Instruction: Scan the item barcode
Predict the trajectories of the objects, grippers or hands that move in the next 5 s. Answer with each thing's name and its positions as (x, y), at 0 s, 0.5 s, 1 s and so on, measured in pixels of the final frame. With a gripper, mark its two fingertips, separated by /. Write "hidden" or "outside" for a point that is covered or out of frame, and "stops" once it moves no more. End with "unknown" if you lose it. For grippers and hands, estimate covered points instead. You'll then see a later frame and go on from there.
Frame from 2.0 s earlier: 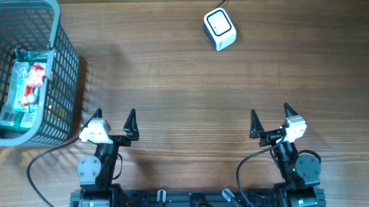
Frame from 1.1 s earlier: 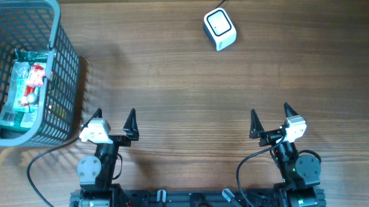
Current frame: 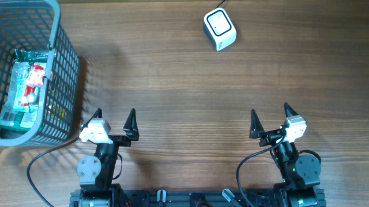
robot's left gripper: (103, 109)/(132, 110) (103, 109)/(132, 110) (103, 109)/(132, 110) (103, 103)/(133, 108) (72, 88)/(115, 98) (81, 34)/(119, 35) (25, 17)/(65, 7) outside/(1, 40) outside/(13, 64) outside/(14, 65) outside/(16, 67)

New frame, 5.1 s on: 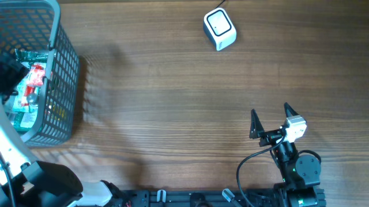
robot's left gripper: outside/(20, 70) (4, 101)/(27, 76) (4, 101)/(27, 76) (4, 101)/(27, 76) (11, 92)/(36, 73) (26, 87)/(50, 71) (35, 86)/(56, 73) (39, 88)/(56, 77) (35, 88)/(58, 74) (23, 76)/(48, 63) (23, 76)/(47, 63)

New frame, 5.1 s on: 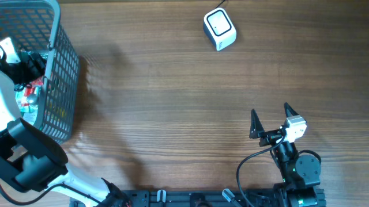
small pink-topped container with green rim: (37, 76) (37, 76) (37, 76) (38, 76) (39, 75) (39, 75) hidden (25, 9) (132, 39) (188, 71) (204, 79)
yellow bottle with silver cap: (47, 105) (47, 105) (47, 105) (47, 105) (48, 108) (49, 112) stops
robot's left gripper: (25, 76)/(48, 64) (32, 81)/(51, 70) (30, 84)/(54, 70) (34, 88)/(57, 72) (42, 90)/(63, 76) (48, 88)/(59, 81) outside/(4, 32) (18, 14)/(39, 9) (134, 47)/(151, 52) (185, 76)/(198, 83) (195, 84)/(208, 91)

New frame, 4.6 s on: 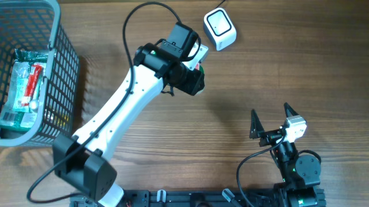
small pink-topped container with green rim: (197, 76) (206, 80) (214, 85) (228, 90) (229, 93) (230, 96) (230, 97) hidden hidden hidden (226, 97)
robot's left gripper: (187, 79)/(200, 85) (197, 84)/(209, 91) (204, 85)/(216, 93) (217, 92)/(228, 101) (221, 94)/(231, 103) (221, 95)/(231, 104) (218, 94)/(233, 107) (216, 91)/(236, 109) (211, 55)/(238, 72) (138, 12)/(174, 17) outside/(13, 20)

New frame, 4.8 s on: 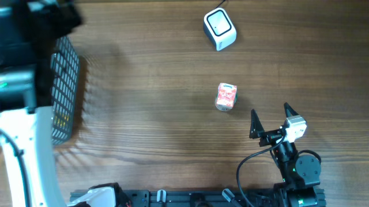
yellow bottle with silver cap: (49, 112) (49, 112) (49, 112) (49, 112) (50, 110) (38, 97) (17, 68) (17, 14) (100, 27) (170, 57) (191, 66)
robot's left gripper: (20, 13)/outside (1, 86)/(26, 59) (16, 102)/(38, 76) (28, 114)/(48, 88) (40, 113)/(52, 98) (40, 102)/(44, 96) outside outside (90, 28)/(98, 23) (161, 47)/(169, 45) (189, 62)/(196, 61)

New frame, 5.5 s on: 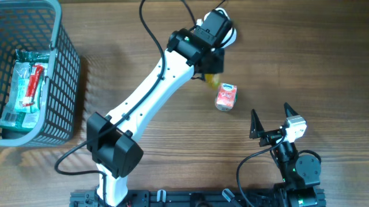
small pink-topped container with green rim: (226, 97) (226, 97) hidden hidden hidden (220, 96) (218, 96) hidden hidden (218, 96) (218, 96)
yellow bottle with silver cap: (212, 75) (236, 67) (253, 82) hidden hidden hidden hidden hidden (237, 100) stops
robot's left gripper: (208, 62)/(215, 63) (232, 52)/(240, 53) (253, 72)/(260, 74) (251, 86)/(259, 88) (243, 86)/(250, 89) (239, 86)/(245, 89) (237, 89)/(247, 93) (235, 86)/(253, 93) (233, 60)/(253, 67) (194, 27)/(218, 32) (149, 22)/(174, 22)

